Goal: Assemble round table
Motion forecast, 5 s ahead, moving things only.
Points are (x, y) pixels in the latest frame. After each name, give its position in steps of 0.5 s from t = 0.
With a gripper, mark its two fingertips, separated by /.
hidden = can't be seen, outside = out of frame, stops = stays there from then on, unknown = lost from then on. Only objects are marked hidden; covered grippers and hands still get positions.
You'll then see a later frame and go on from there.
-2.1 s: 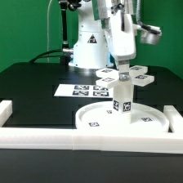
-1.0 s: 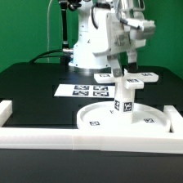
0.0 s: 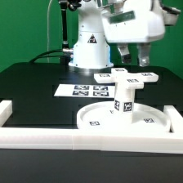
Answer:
white cross-shaped table base: (126, 78) (126, 78) (126, 78) (126, 78) (126, 78) (126, 78) (126, 78) (125, 78) (124, 78) (121, 78) (120, 78)
white cylindrical table leg: (124, 101) (124, 101) (124, 101) (124, 101) (124, 101) (124, 101) (124, 101) (123, 101) (122, 101) (119, 100) (119, 100)
white round tabletop: (124, 119) (124, 119) (124, 119) (124, 119) (124, 119) (124, 119) (123, 119) (123, 119) (121, 119) (118, 119) (118, 119)
gripper: (128, 63)/(142, 65) (124, 65)/(147, 65) (118, 68)/(150, 64) (117, 69)/(148, 64) (122, 69)/(144, 64) (121, 72)/(138, 66) (116, 81)/(134, 74) (117, 81)/(132, 75) (117, 80)/(130, 76) (109, 80)/(129, 77) (109, 78)/(131, 77)

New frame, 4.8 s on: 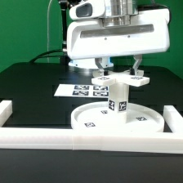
white cross-shaped table base: (120, 78) (120, 78) (124, 78) (126, 78) (127, 78) stops
white cylindrical table leg: (118, 100) (119, 100) (122, 101) (124, 101) stops
white round tabletop: (118, 119) (119, 119) (122, 119) (123, 119) stops
gripper: (109, 78)/(130, 77) (110, 78)/(131, 77) (115, 77)/(132, 78) (121, 77)/(130, 79) (122, 73)/(135, 77) (128, 60)/(146, 62) (121, 65)/(153, 64) (122, 68)/(154, 65) (123, 68)/(149, 63) (125, 70)/(142, 62) (129, 72)/(134, 63)

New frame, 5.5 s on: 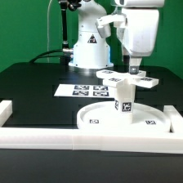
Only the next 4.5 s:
white cross-shaped table base: (127, 79) (127, 79) (127, 79) (125, 78) (123, 78) (121, 77) (123, 76) (127, 76) (128, 76) (126, 77)
white cylindrical table leg: (124, 101) (124, 101) (124, 101) (123, 101) (121, 100) (118, 99) (120, 99) (124, 98) (125, 98) (124, 99)
white round tabletop: (124, 119) (124, 119) (124, 119) (122, 119) (120, 119) (117, 118) (118, 117) (122, 117) (123, 116) (124, 117)
gripper: (133, 72)/(127, 64) (131, 76)/(120, 67) (130, 82)/(120, 72) (127, 81)/(120, 74) (122, 81)/(122, 74) (115, 79)/(126, 74) (114, 77)/(131, 74) (116, 76)/(136, 75) (118, 74)/(139, 75) (115, 74)/(143, 77)

